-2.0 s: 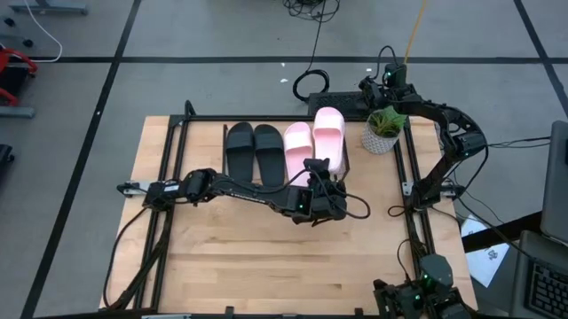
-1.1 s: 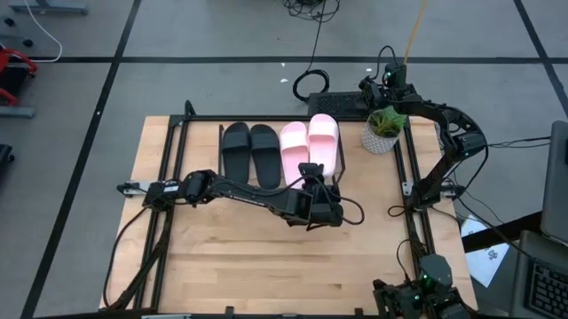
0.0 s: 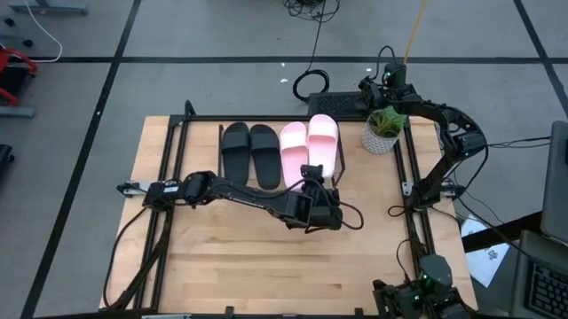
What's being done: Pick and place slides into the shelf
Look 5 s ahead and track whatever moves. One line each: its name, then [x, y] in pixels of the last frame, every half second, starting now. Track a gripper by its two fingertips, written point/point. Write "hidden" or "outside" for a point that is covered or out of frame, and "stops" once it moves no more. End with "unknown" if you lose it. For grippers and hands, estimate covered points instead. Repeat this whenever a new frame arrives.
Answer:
robot's left gripper: [322, 167]/[323, 169] [317, 167]/[318, 169] [316, 172]/[316, 175] [316, 175]/[317, 178] [318, 176]/[321, 183] [316, 172]/[321, 183] [319, 169]/[325, 179] [320, 169]/[326, 180] [320, 168]/[327, 178] [319, 168]/[328, 180] [317, 164]/[331, 183]

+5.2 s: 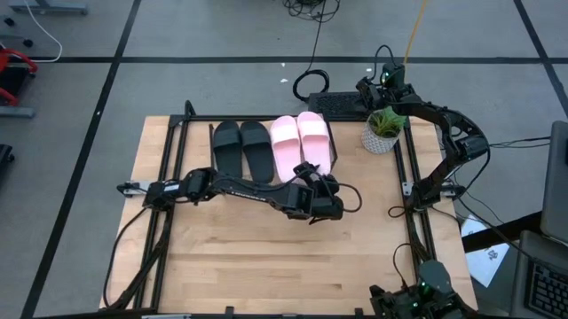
robot's left gripper: [319, 165]/[333, 184] [330, 165]/[347, 185] [299, 182]/[327, 200] [285, 235]/[313, 261] [270, 273]/[289, 301] [265, 278]/[281, 305] [252, 279]/[262, 305] [249, 273]/[263, 290] [244, 272]/[259, 289] stops
robot's right gripper: [343, 109]/[340, 112] [343, 109]/[340, 112] [343, 110]/[340, 113] [357, 110]/[353, 111] [392, 162]/[386, 159] [392, 187]/[393, 183] [357, 183]/[356, 181] [346, 186]/[347, 182] [336, 181]/[338, 177] [332, 178]/[334, 174] [323, 172]/[326, 168]

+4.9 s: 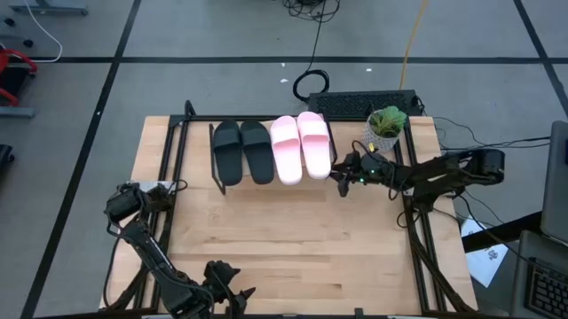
robot's left gripper: [241, 271]/[256, 289] [240, 270]/[255, 288] [240, 270]/[255, 288] [240, 270]/[255, 288] [240, 270]/[255, 288] [240, 270]/[255, 288] [240, 270]/[255, 288] [239, 271]/[254, 290] [230, 266]/[245, 285] [232, 244]/[249, 262] [212, 197]/[227, 220]
robot's right gripper: [325, 172]/[327, 168] [323, 171]/[325, 167] [324, 169]/[324, 168] [324, 174]/[324, 173] [324, 183]/[324, 182] [324, 186]/[324, 185] [326, 191]/[328, 188] [329, 192]/[333, 187] [339, 203]/[341, 198] [362, 186]/[357, 180] [389, 207]/[380, 199]

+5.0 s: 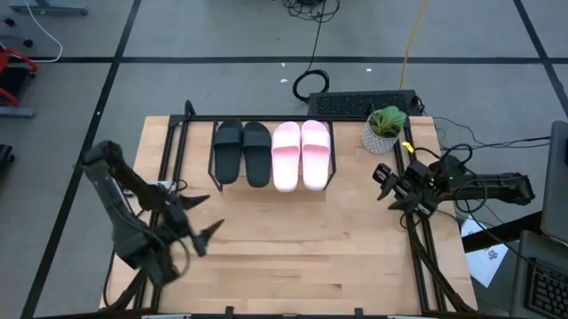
robot's left gripper: [212, 197]/[227, 220] [211, 196]/[221, 214] [201, 174]/[208, 190] [197, 171]/[196, 186] [202, 194]/[197, 207] [207, 194]/[203, 212] [224, 188]/[222, 209] [223, 176]/[223, 196] [221, 183]/[222, 203] [221, 194]/[219, 214] [219, 191]/[221, 211]
robot's right gripper: [389, 207]/[380, 199] [379, 202]/[371, 194] [382, 185]/[376, 175] [365, 168]/[361, 158] [360, 168]/[355, 159] [370, 178]/[364, 169] [365, 188]/[359, 179] [365, 190]/[360, 183] [355, 191]/[352, 184] [353, 182]/[350, 175] [351, 183]/[349, 176]

